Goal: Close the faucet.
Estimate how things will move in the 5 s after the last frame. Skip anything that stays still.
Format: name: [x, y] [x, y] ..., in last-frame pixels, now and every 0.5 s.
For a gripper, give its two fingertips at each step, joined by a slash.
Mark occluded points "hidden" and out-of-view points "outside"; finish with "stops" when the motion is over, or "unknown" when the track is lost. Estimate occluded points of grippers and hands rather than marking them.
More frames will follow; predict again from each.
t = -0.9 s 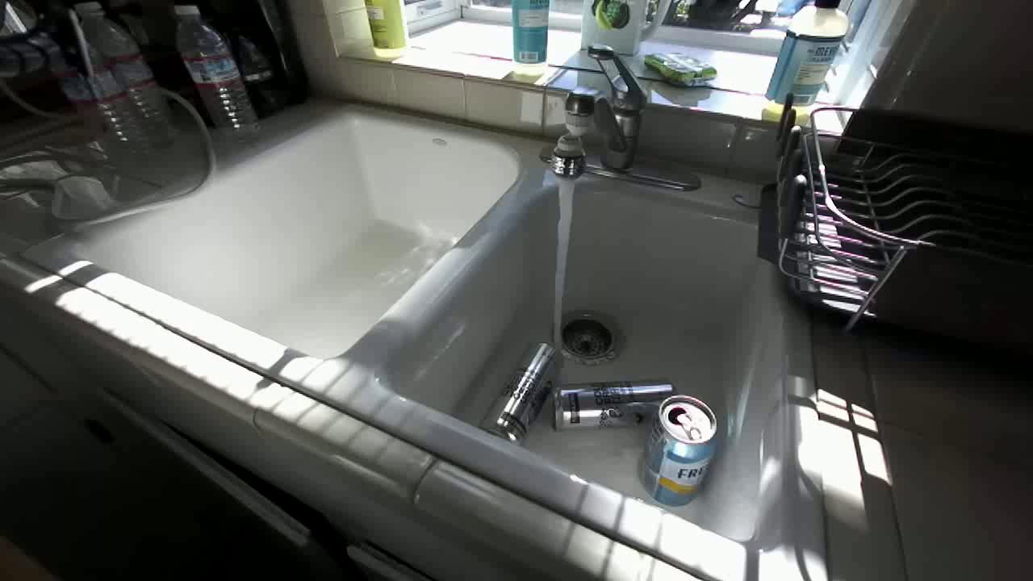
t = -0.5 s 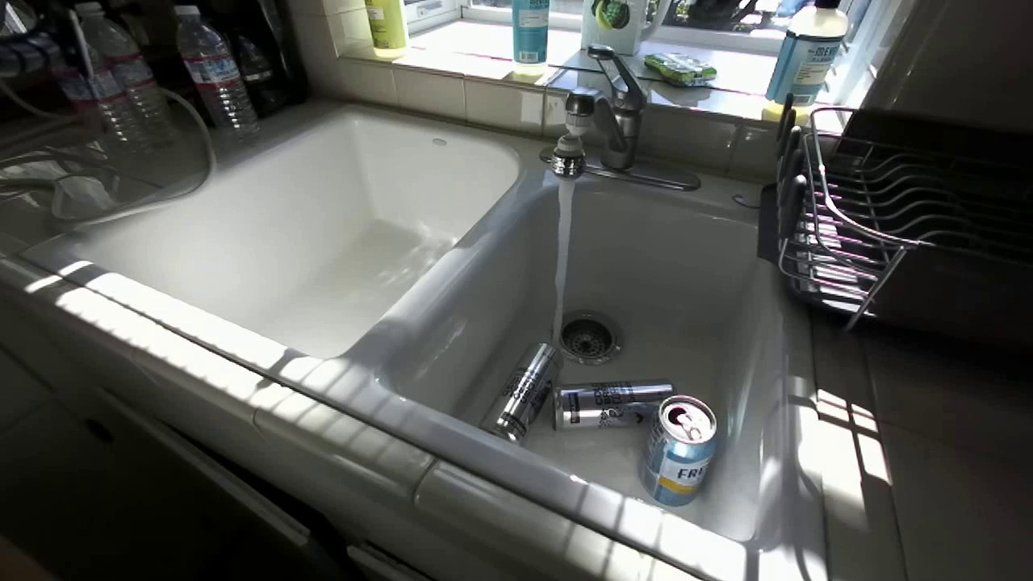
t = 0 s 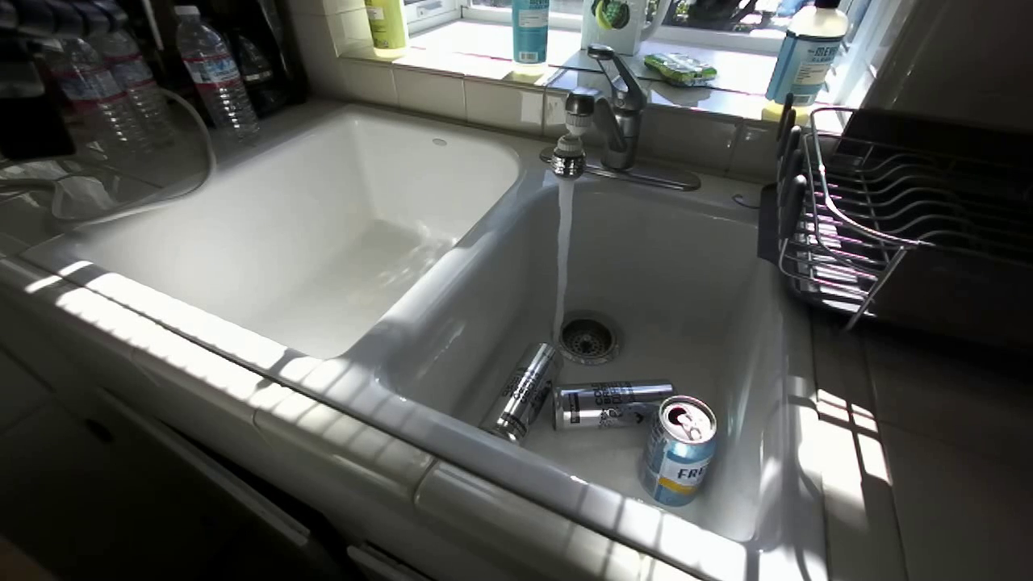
black robot gripper: outside outside outside outside outside outside outside outside [584, 8]/[610, 10] [619, 33]/[632, 38] [607, 44]/[615, 45]

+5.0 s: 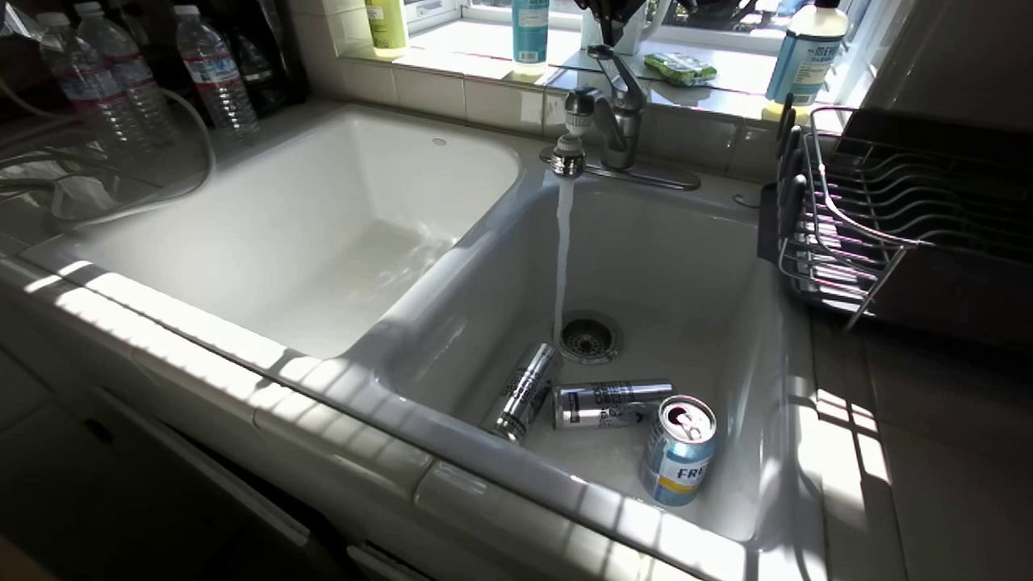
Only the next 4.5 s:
black robot gripper: [607, 44]/[615, 45] [599, 55]/[608, 57] [591, 66]/[601, 69] [584, 78]/[594, 81] [583, 81]/[592, 84] [586, 76]/[595, 79] [598, 56]/[610, 60] [550, 27]/[586, 40] outside outside

